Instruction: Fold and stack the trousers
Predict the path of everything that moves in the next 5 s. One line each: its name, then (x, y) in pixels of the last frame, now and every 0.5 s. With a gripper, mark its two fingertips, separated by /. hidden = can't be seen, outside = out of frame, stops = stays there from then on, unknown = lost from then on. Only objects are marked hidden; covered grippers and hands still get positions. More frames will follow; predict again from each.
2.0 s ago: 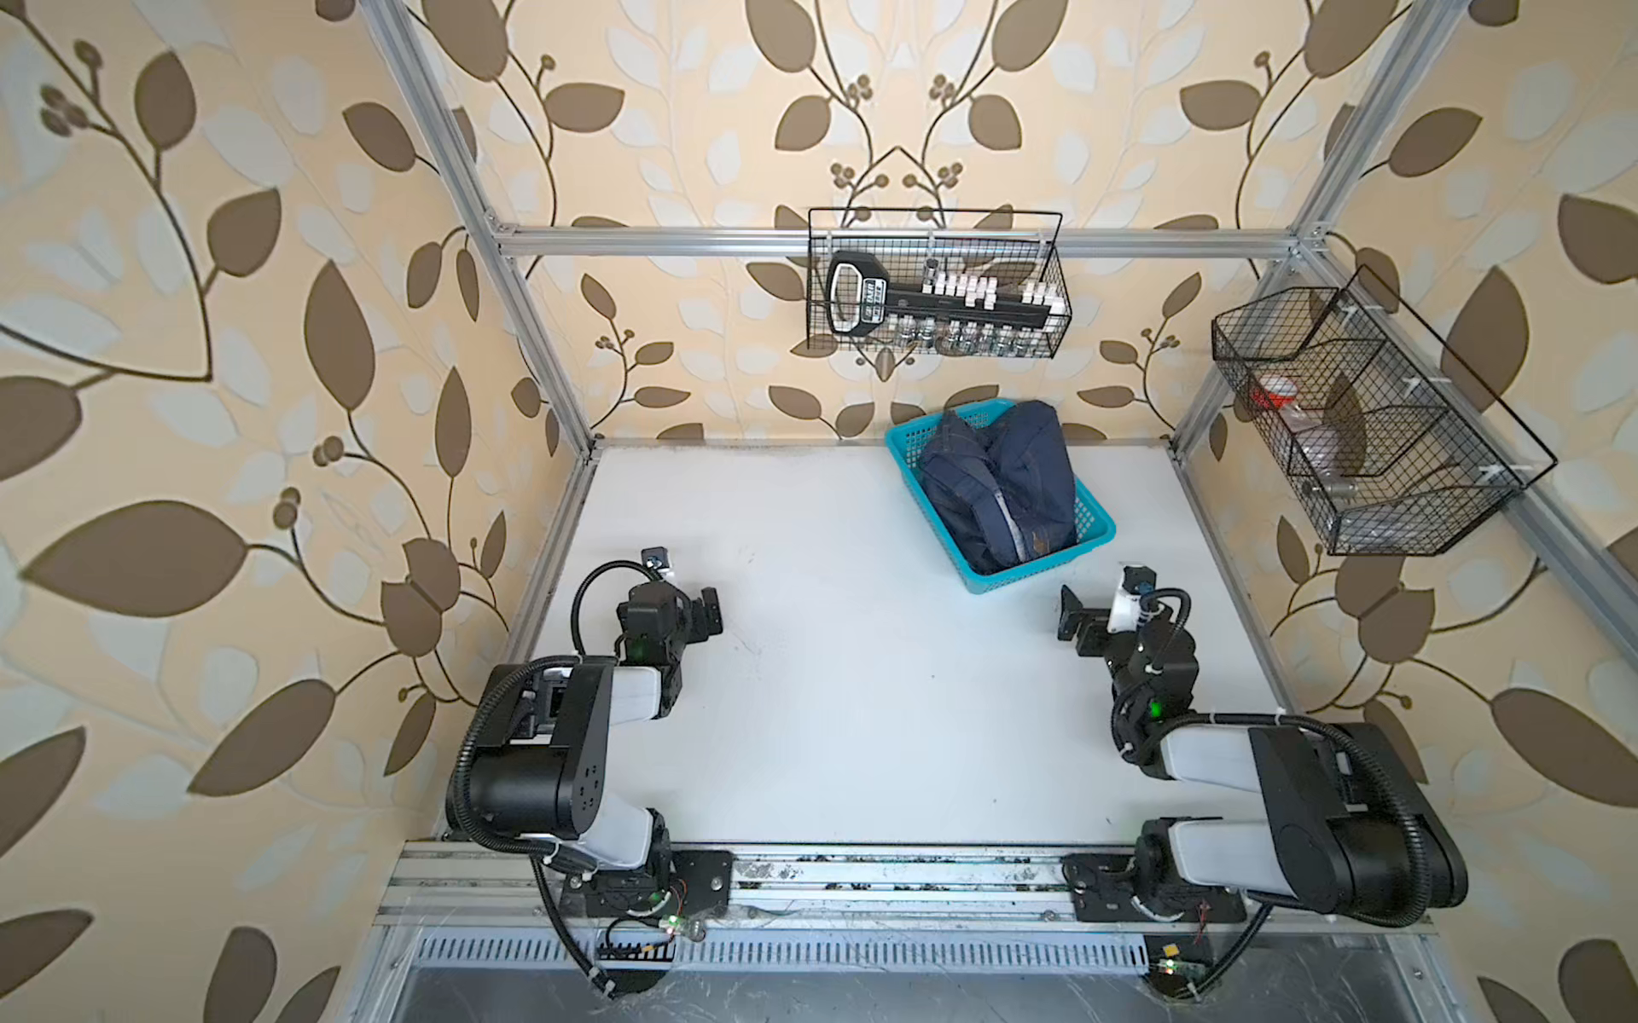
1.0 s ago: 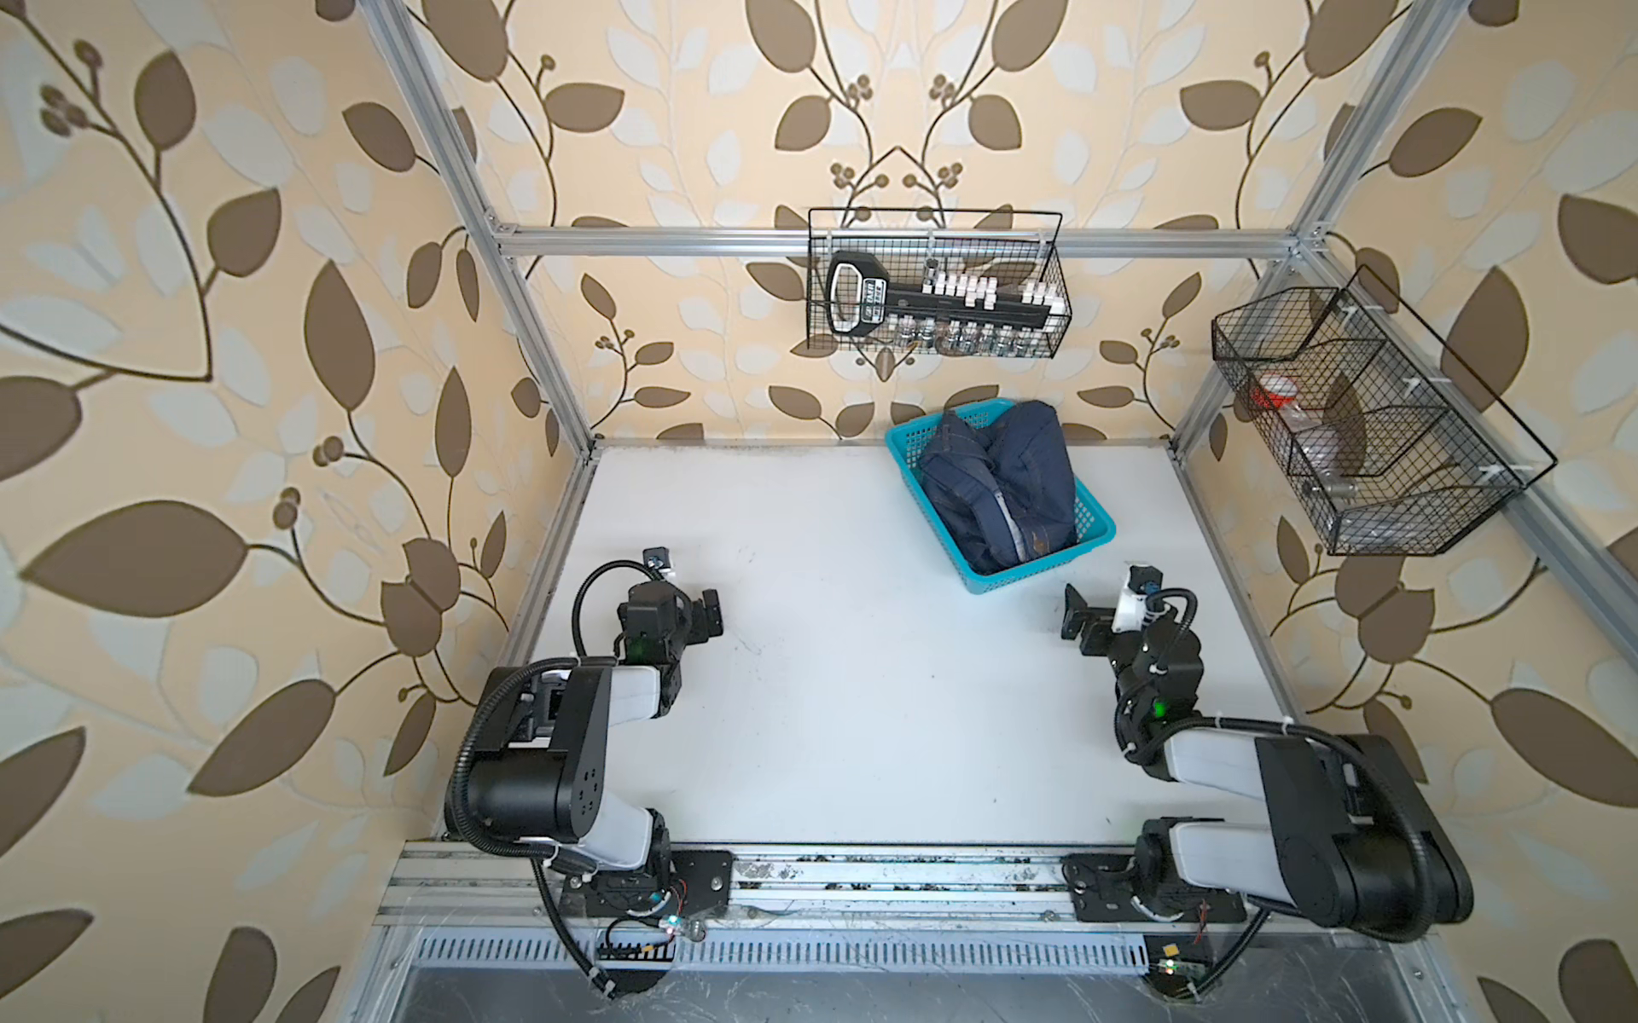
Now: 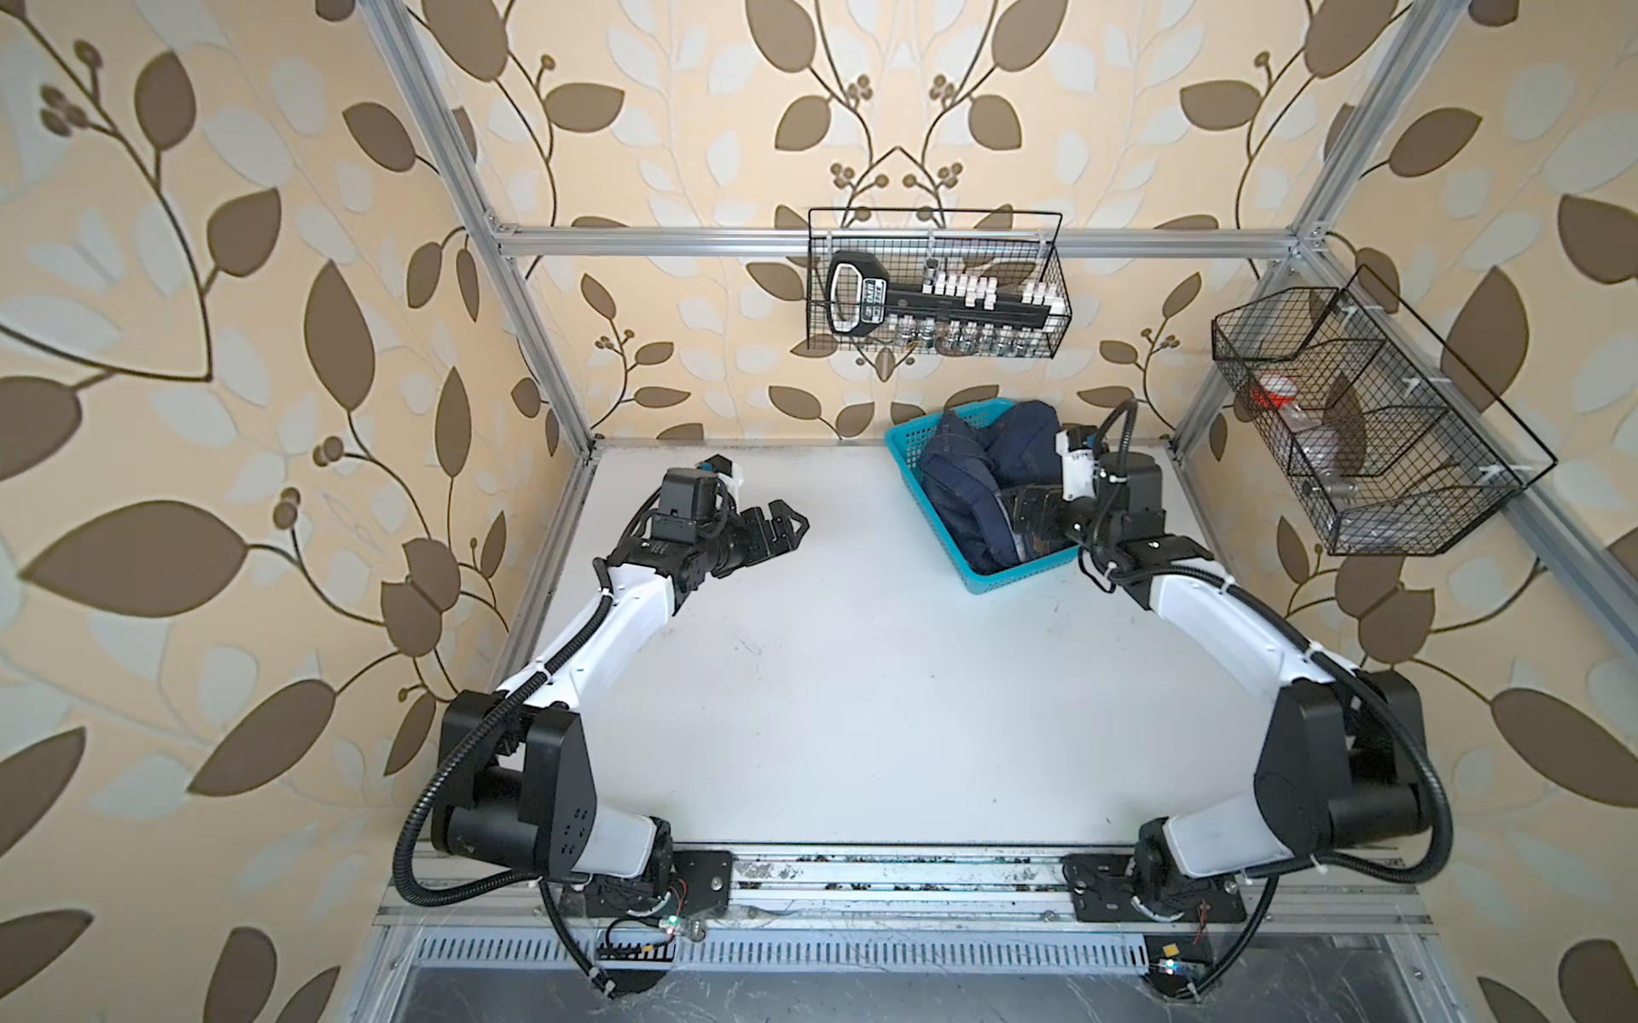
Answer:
dark blue denim trousers: (998, 483) (998, 483) (998, 483) (996, 483) (960, 432) (847, 385) (801, 478) (850, 668) (875, 668) stops
robot's left gripper: (756, 542)/(804, 522) (771, 553)/(816, 531) (773, 564)/(818, 541) (773, 569)/(818, 546) (774, 562)/(819, 539) (741, 554)/(791, 530) (683, 551)/(740, 524) (694, 598)/(751, 574) (686, 701)/(749, 675) (697, 754)/(744, 722) (732, 753)/(756, 736)
robot's right gripper: (1004, 494)/(1060, 492) (979, 507)/(1032, 504) (981, 523)/(1001, 523) (1002, 470)/(1005, 470) (982, 360)/(986, 358) (875, 298)/(880, 294) (883, 327)/(888, 324) (938, 634)/(946, 631) (1030, 645)/(1073, 644) (891, 707)/(926, 662) (857, 720)/(891, 674)

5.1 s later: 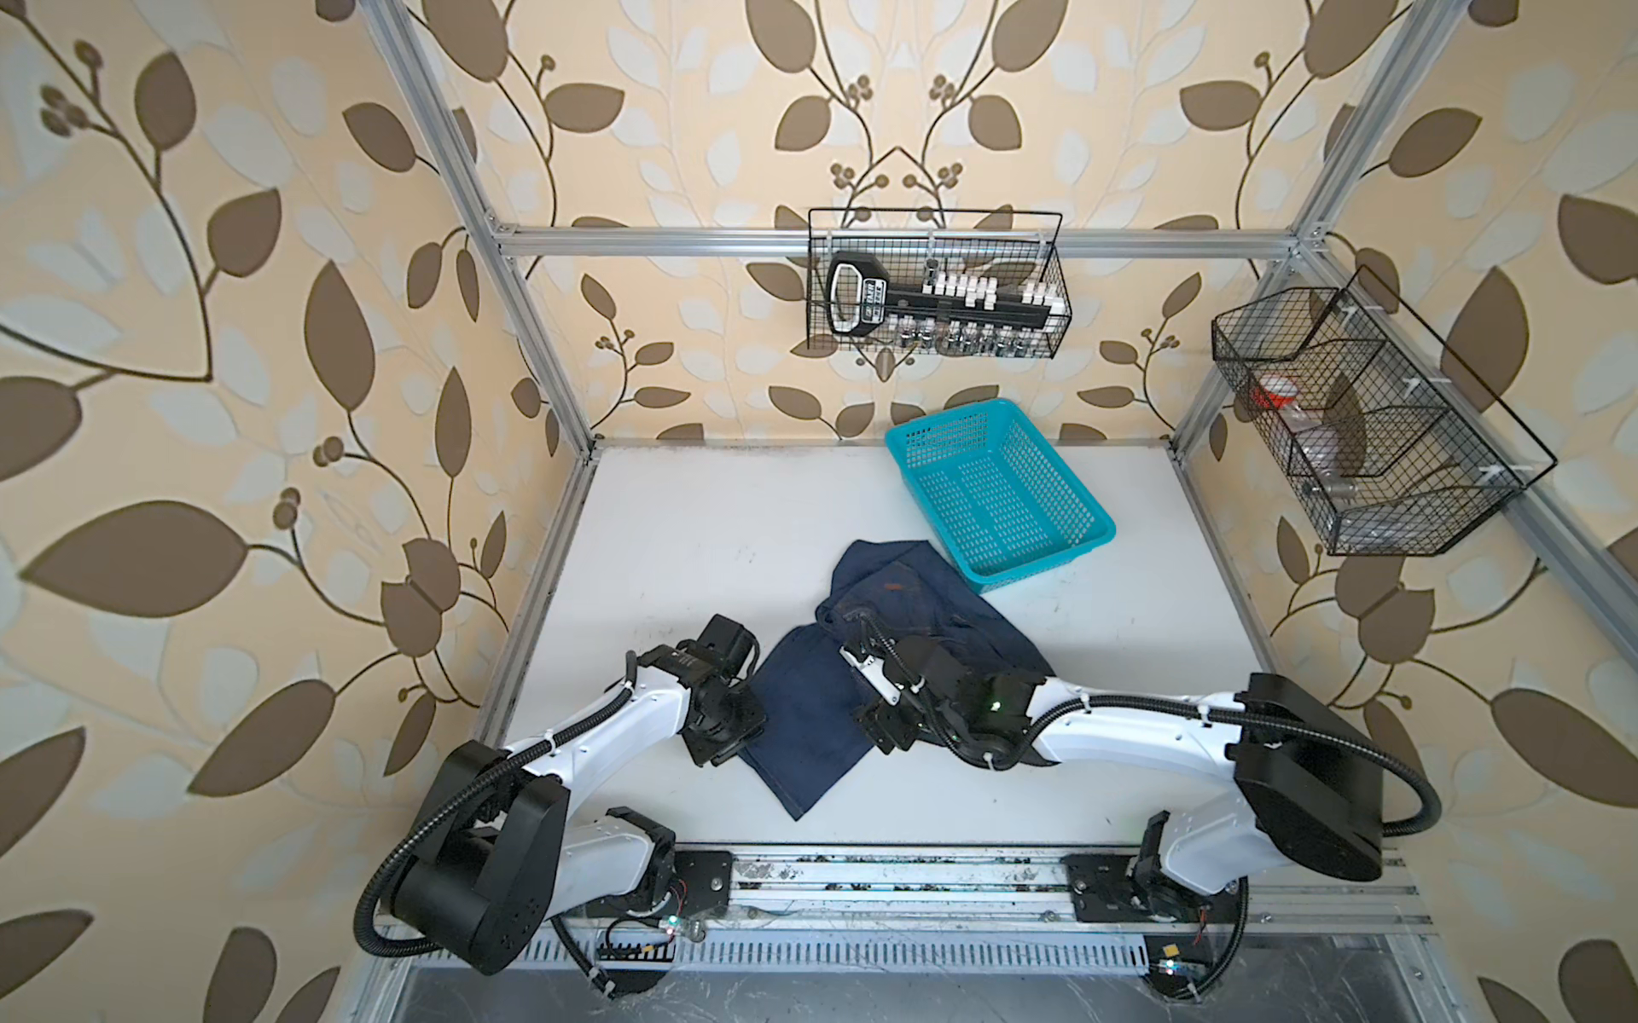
dark blue denim trousers: (875, 668) (878, 660) (883, 614) (890, 619) (884, 641) (884, 650) (889, 652) (891, 652) (900, 661) (916, 678) (914, 680)
robot's left gripper: (736, 748)/(755, 735) (740, 708)/(742, 706) (628, 588)/(630, 587) (602, 588)/(603, 587) (601, 654)/(617, 646) (621, 650)/(660, 622) (716, 598)/(764, 561) (777, 567)/(818, 531) (802, 587)/(846, 555) (807, 595)/(846, 571) (837, 608)/(856, 597)
robot's right gripper: (854, 713)/(889, 669) (887, 637)/(888, 635) (1065, 514)/(1067, 513) (1159, 540)/(1160, 539) (1120, 673)/(1122, 671) (1102, 761)/(1110, 727) (1072, 649)/(1107, 611) (1059, 642)/(1087, 627) (1031, 664)/(1032, 663) (1005, 780)/(1004, 775) (995, 774)/(995, 768)

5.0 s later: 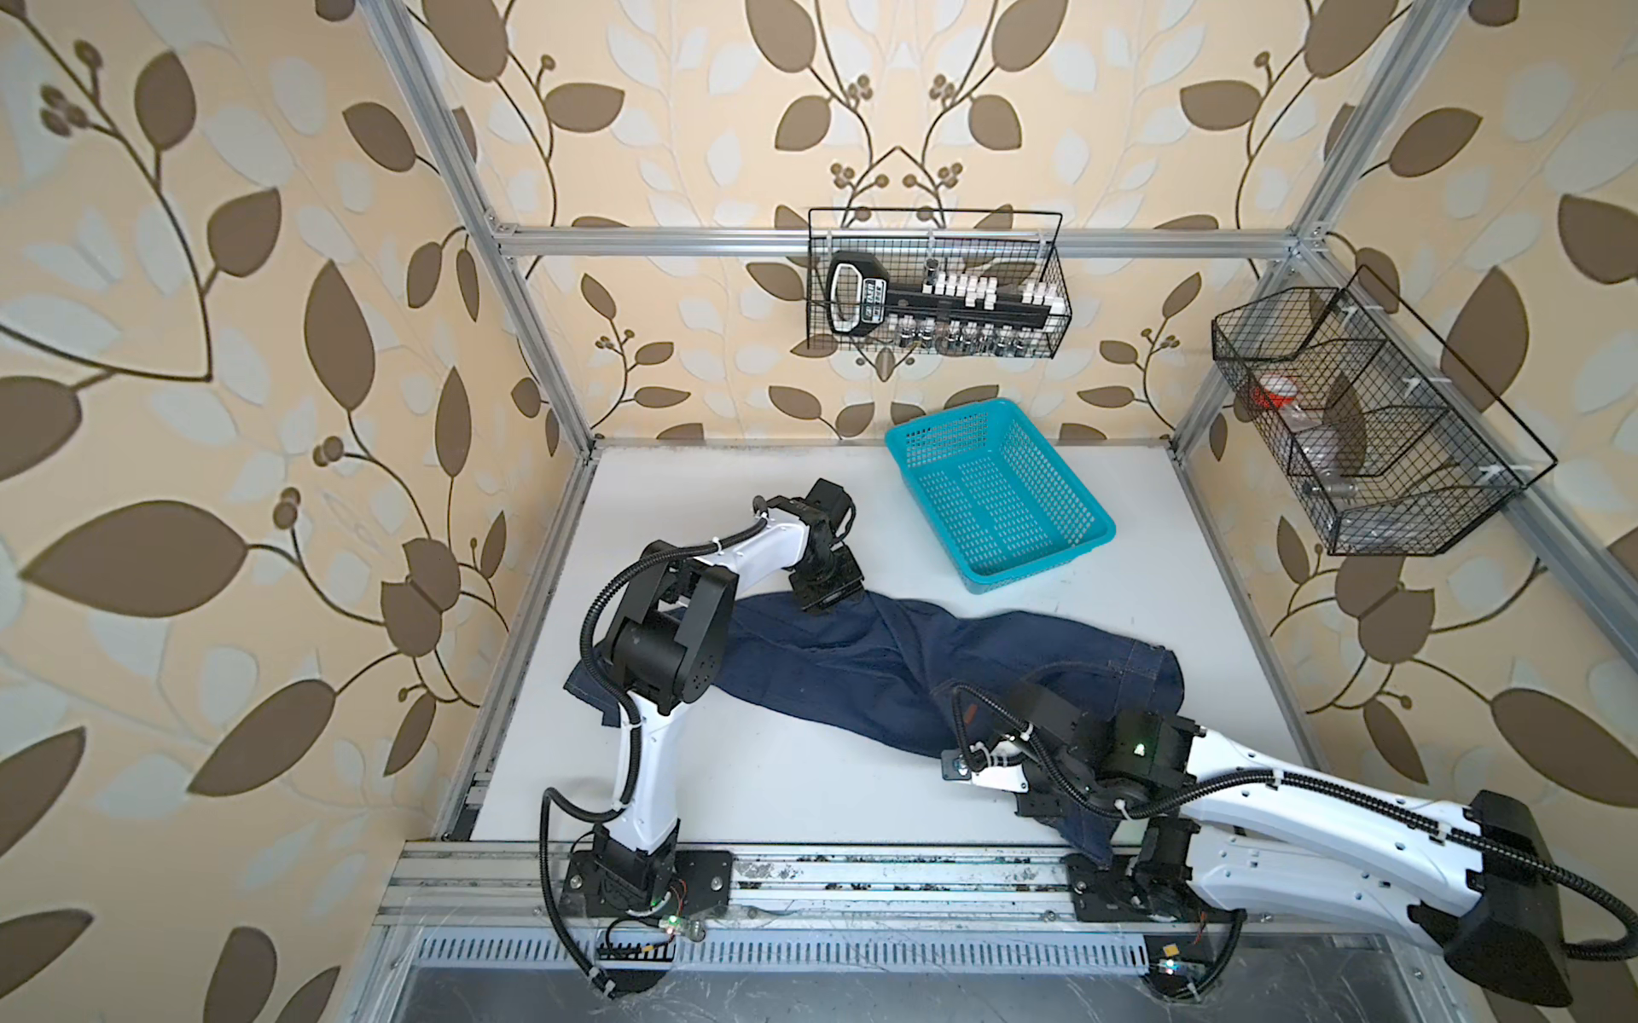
dark blue denim trousers: (914, 680) (914, 680) (883, 644) (898, 673) (888, 684) (892, 687) (893, 688) (896, 641) (900, 570) (902, 623) (891, 672)
robot's left gripper: (836, 609)/(857, 597) (847, 595)/(849, 595) (807, 516)/(807, 516) (752, 688)/(753, 688) (732, 734)/(733, 734) (726, 737)/(726, 737) (729, 734)/(729, 734) (733, 690)/(733, 690) (680, 551)/(680, 551) (719, 682)/(720, 682) (724, 713)/(724, 713)
robot's right gripper: (995, 774)/(994, 768) (1008, 759)/(1008, 754) (1037, 655)/(1037, 653) (995, 787)/(993, 769) (997, 671)/(1018, 629) (1040, 609)/(1074, 611) (1014, 615)/(1031, 619) (1040, 565)/(1041, 565) (1058, 452)/(1059, 452) (1051, 586)/(1051, 586) (1038, 701)/(1045, 703)

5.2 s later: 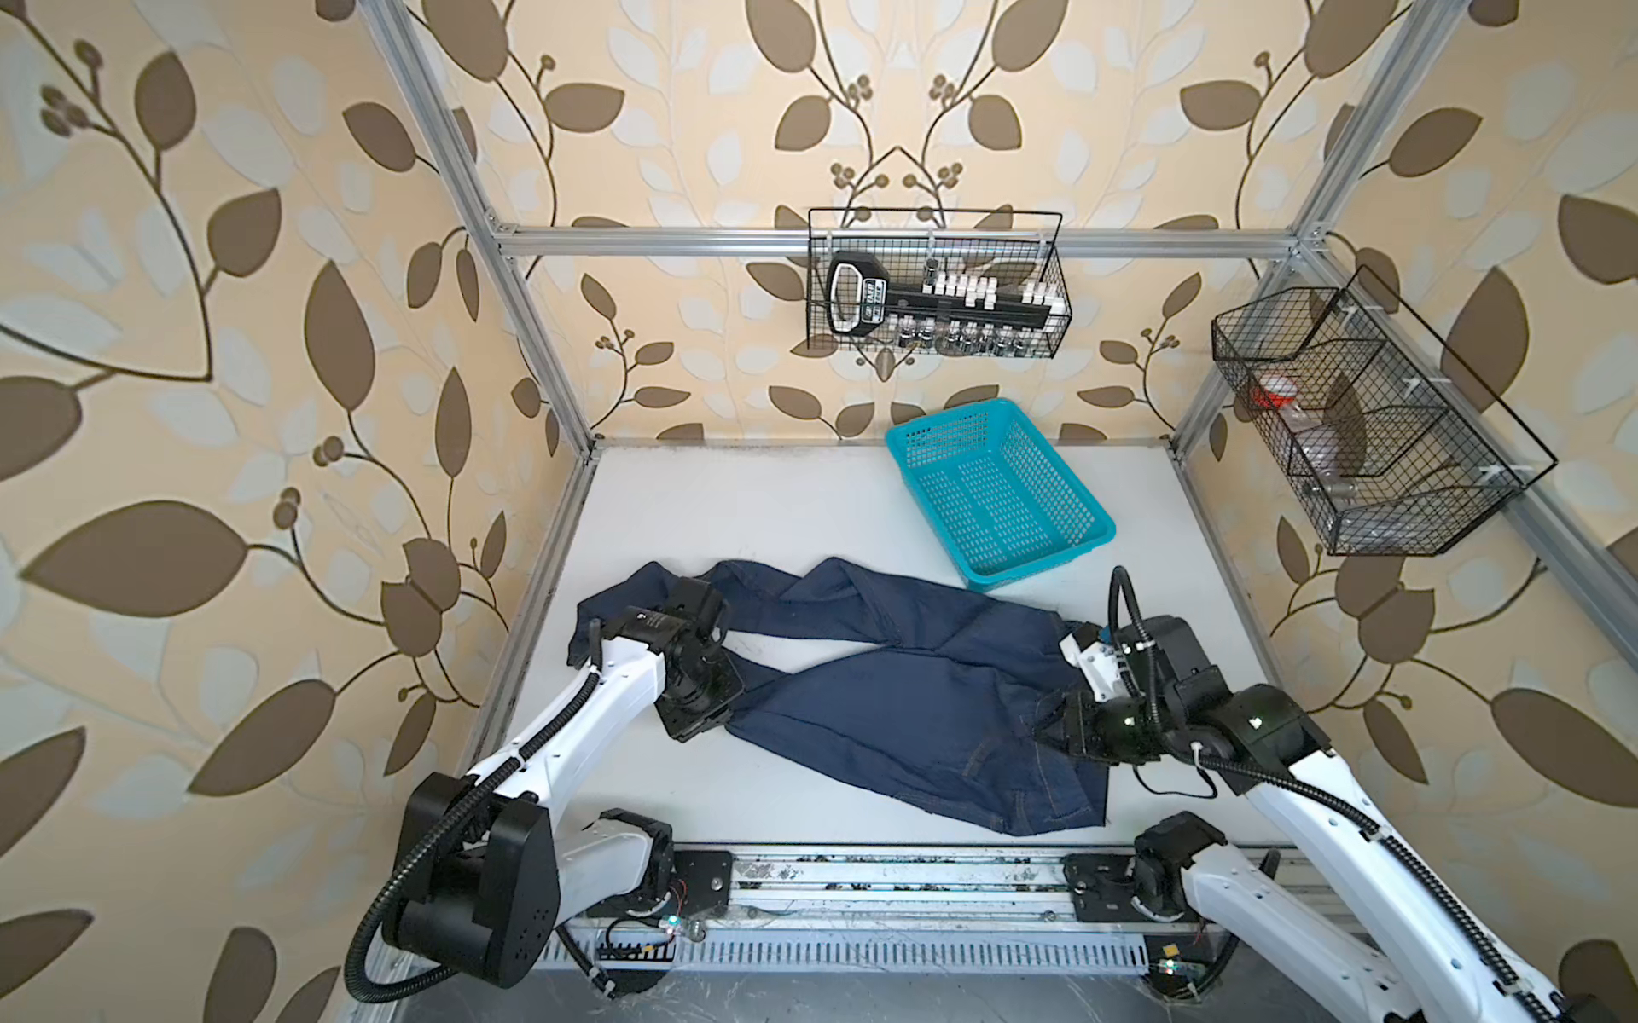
dark blue denim trousers: (888, 688) (893, 693) (893, 693) (892, 694) (891, 699) (893, 706) (893, 706) (893, 706) (893, 706) (896, 701) (920, 698)
robot's left gripper: (724, 717)/(724, 717) (695, 700)/(728, 682) (642, 627)/(690, 599) (689, 614)/(730, 604) (682, 694)/(696, 691) (670, 697)/(696, 685) (704, 627)/(739, 586) (723, 637)/(748, 589) (727, 635)/(737, 616) (725, 600)/(725, 600) (702, 574)/(703, 573)
robot's right gripper: (1033, 734)/(1043, 736) (1058, 783)/(1083, 789) (1028, 683)/(1068, 694) (1027, 721)/(1063, 736) (1033, 709)/(1068, 726) (1053, 668)/(1090, 686) (1092, 613)/(1135, 638) (1079, 614)/(1113, 628) (1094, 622)/(1095, 622) (1115, 616)/(1116, 616) (1143, 602)/(1145, 603)

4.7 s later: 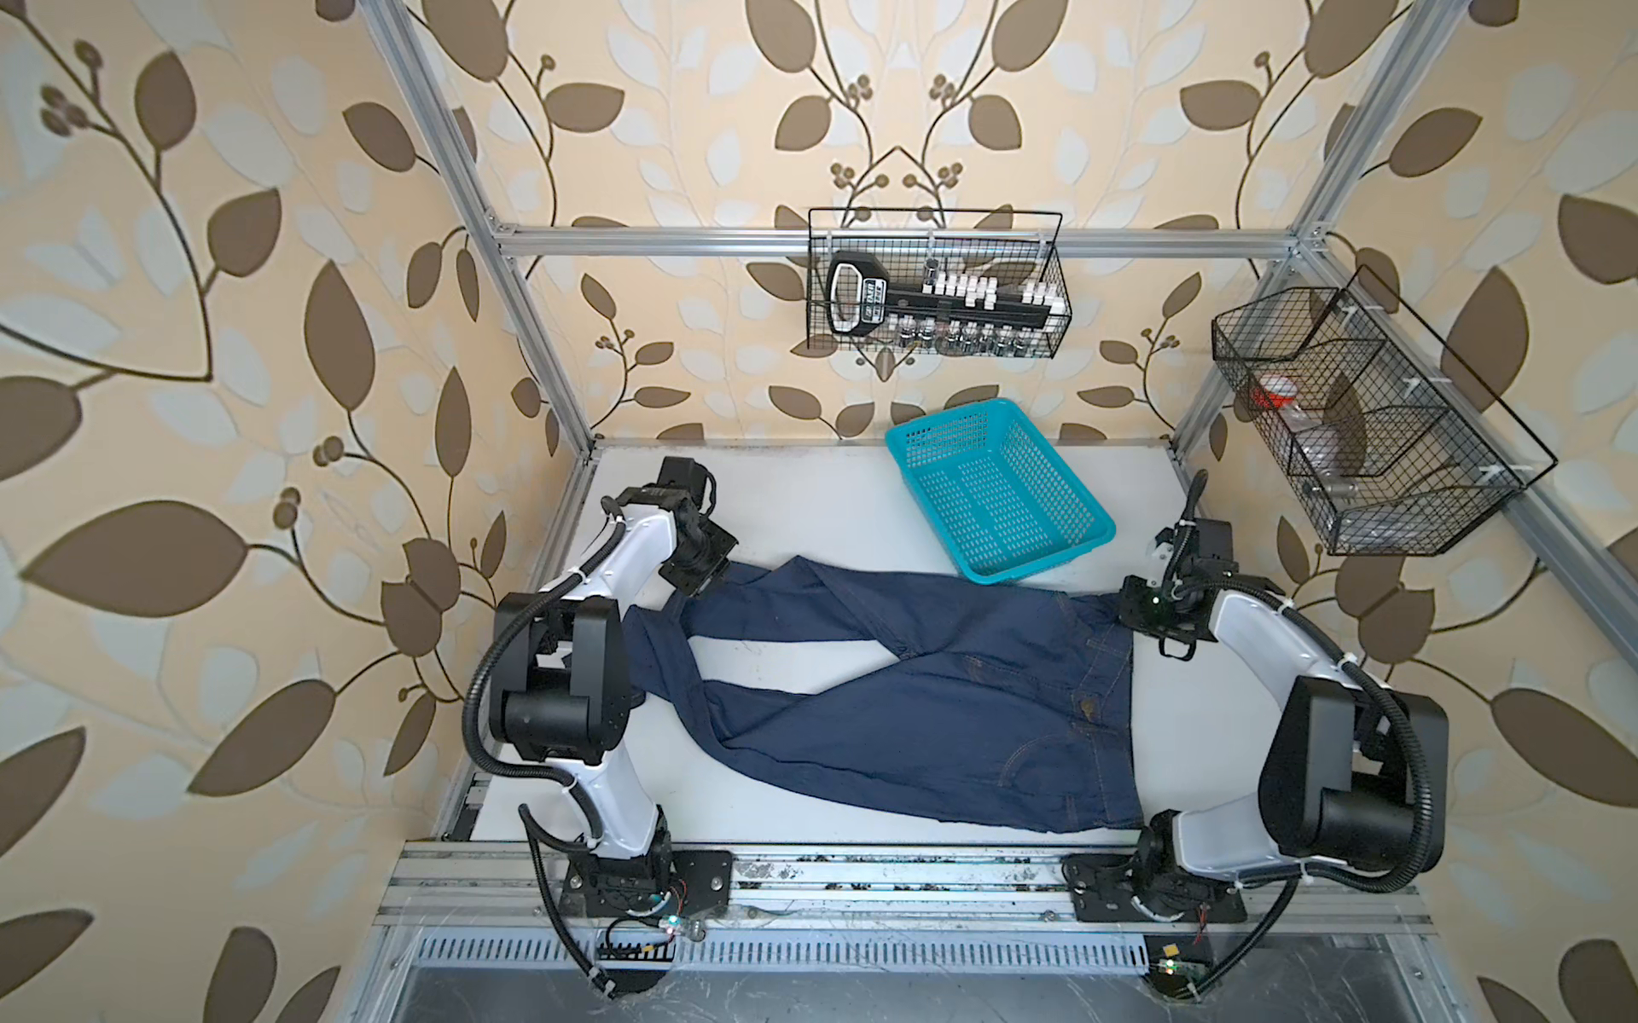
dark blue denim trousers: (898, 698) (934, 698) (947, 716) (932, 709) (932, 708) (926, 703) (917, 695) stops
robot's left gripper: (719, 576)/(720, 576) (705, 654)/(705, 653) (696, 718)/(717, 702) (657, 617)/(713, 588) (644, 623)/(688, 598) (660, 603)/(661, 602) (582, 561)/(583, 560) (625, 560)/(629, 559) (632, 557)/(658, 550) (650, 616)/(677, 604) (628, 620)/(653, 613)
robot's right gripper: (1123, 613)/(1124, 613) (1154, 600)/(1156, 601) (1165, 641)/(1166, 641) (1171, 611)/(1172, 611) (1167, 615)/(1167, 615) (1165, 616)/(1167, 617) (1181, 594)/(1182, 594) (1176, 606)/(1177, 607) (1156, 598)/(1165, 600) (1126, 589)/(1157, 600) (1071, 662)/(1101, 683)

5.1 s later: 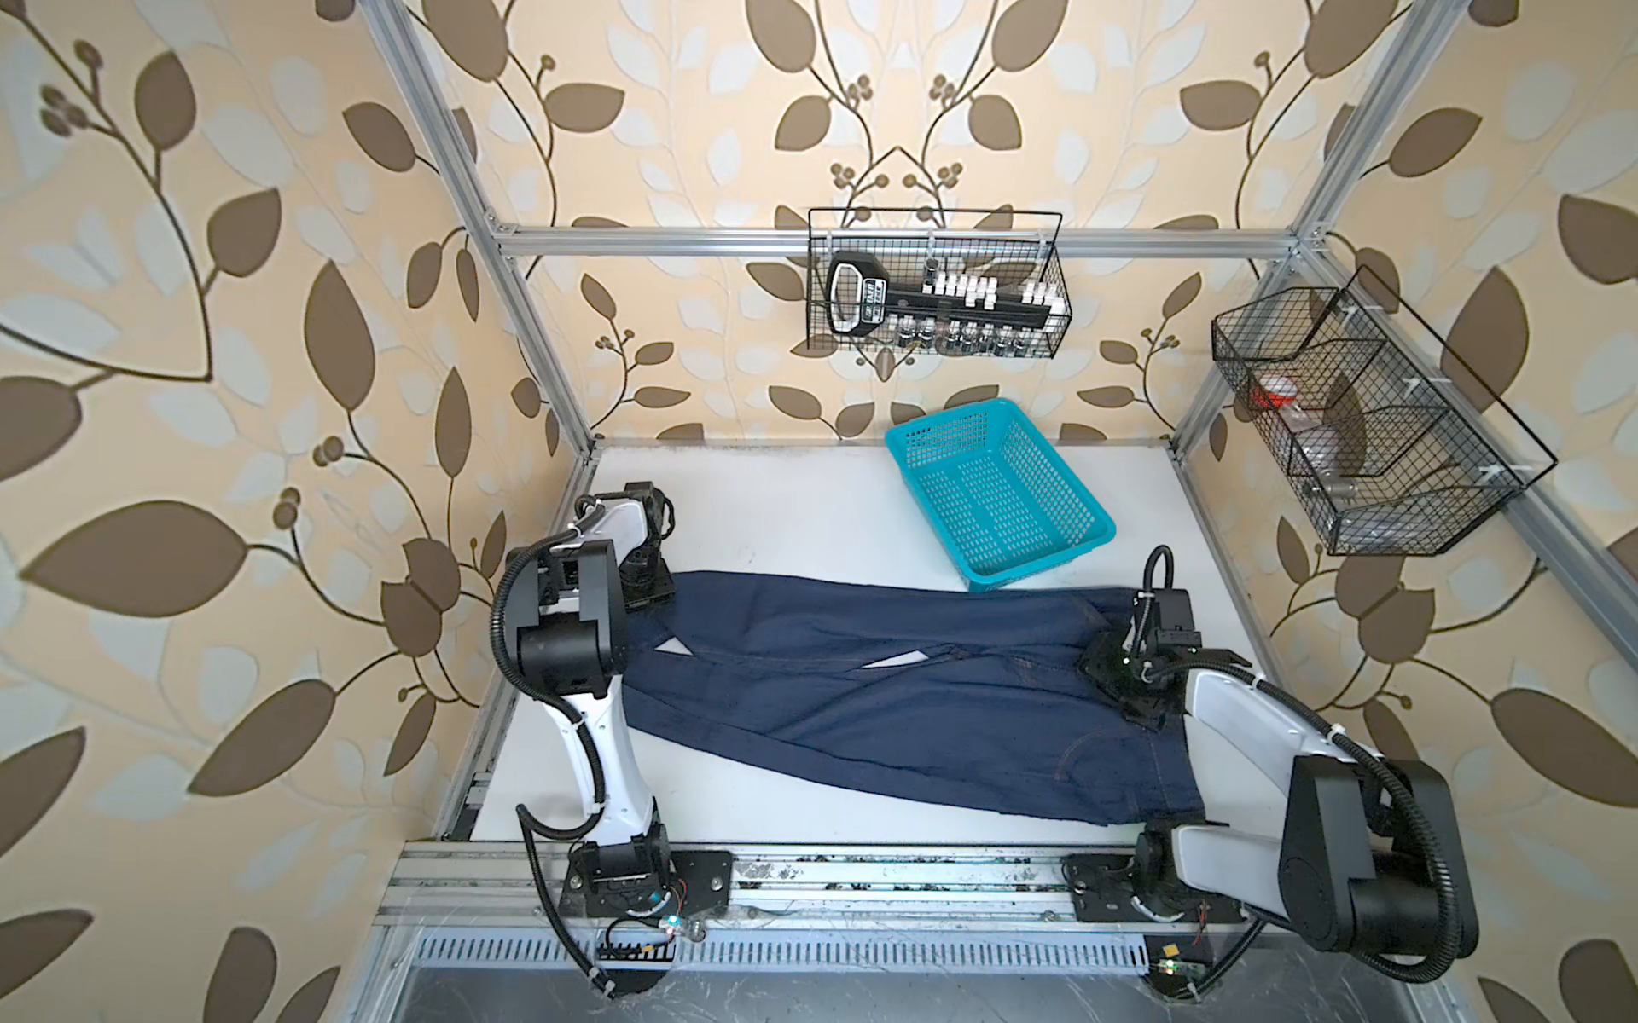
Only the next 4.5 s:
dark blue denim trousers: (909, 691) (932, 700) (942, 703) (936, 701) (925, 694) stops
robot's left gripper: (620, 621)/(645, 614) (616, 621)/(647, 613) (638, 606)/(670, 593) (621, 609)/(651, 600) (591, 592)/(627, 589) (591, 638)/(629, 627) (548, 649)/(588, 642) (540, 654)/(588, 633) (574, 694)/(619, 657) (626, 713)/(635, 703)
robot's right gripper: (1079, 663)/(1109, 686) (1155, 702)/(1187, 731) (1106, 620)/(1138, 637) (1080, 615)/(1112, 629) (1066, 597)/(1097, 606) (1061, 582)/(1093, 589) (1046, 635)/(1077, 644) (1032, 638)/(1066, 645) (1041, 618)/(1078, 606) (1013, 731)/(1031, 691)

